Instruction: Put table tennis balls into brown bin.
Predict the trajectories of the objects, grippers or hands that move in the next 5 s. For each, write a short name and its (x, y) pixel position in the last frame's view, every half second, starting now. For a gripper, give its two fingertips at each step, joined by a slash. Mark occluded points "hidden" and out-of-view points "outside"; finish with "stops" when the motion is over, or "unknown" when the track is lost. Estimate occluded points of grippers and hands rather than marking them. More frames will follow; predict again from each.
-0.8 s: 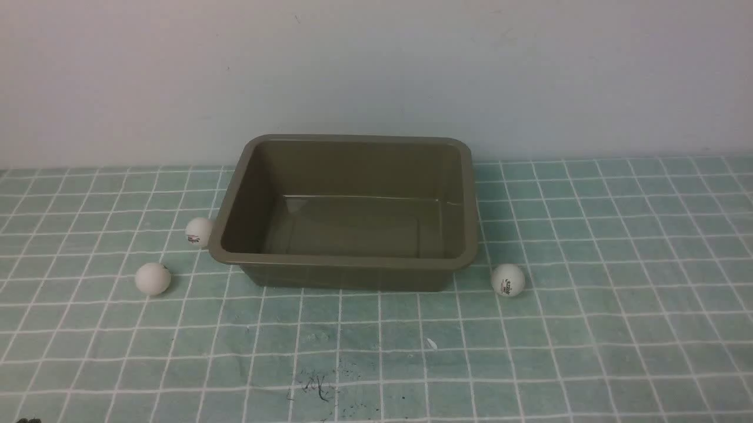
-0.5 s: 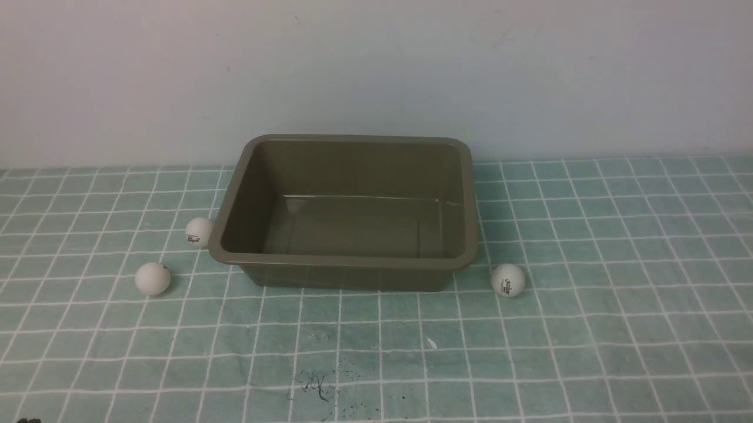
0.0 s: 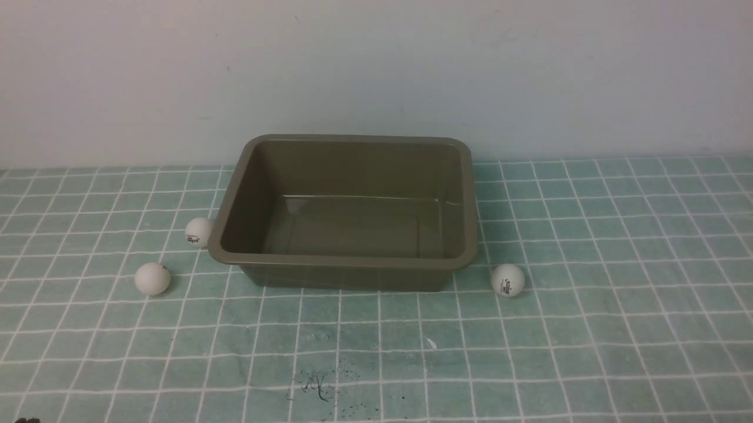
white table tennis ball: (152, 278) (152, 278) (152, 278) (152, 278) (150, 278) (163, 260) (257, 204) (327, 251) (363, 261) (392, 265) (409, 268)
white table tennis ball: (508, 280) (508, 280) (508, 280) (508, 280) (508, 280) (508, 280) (508, 280) hidden (413, 231) (374, 221) (334, 211)
white table tennis ball: (200, 233) (200, 233) (200, 233) (200, 233) (200, 233) (200, 233) (200, 233) (200, 233) (199, 232) (233, 165) (291, 165)
robot's left gripper: outside outside (1, 265)/(1, 265) (90, 269)/(90, 269) (124, 252)/(156, 251) (141, 276)/(169, 274) (261, 201)/(287, 204) (199, 162)/(213, 163) (189, 216)/(215, 217) (184, 186)/(210, 188) (295, 150)/(327, 158)
robot's right gripper: outside outside outside outside outside (646, 244)/(683, 244) (503, 269)/(542, 260) (509, 276)/(537, 271) (414, 162)/(451, 153) outside outside

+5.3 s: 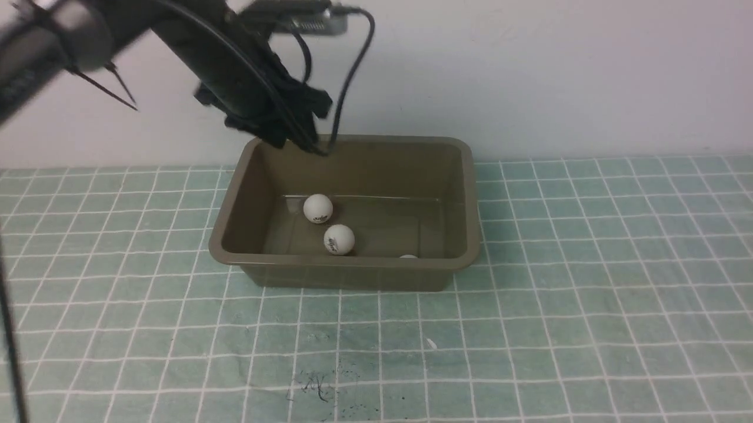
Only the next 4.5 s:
white table tennis ball: (408, 268) (392, 268) (392, 262) (385, 262) stops
white table tennis ball: (318, 208) (326, 224) (334, 243) stops
white table tennis ball: (339, 240) (367, 251) (364, 250) stops
robot's left gripper: (292, 144)/(318, 148) outside outside outside outside outside stops

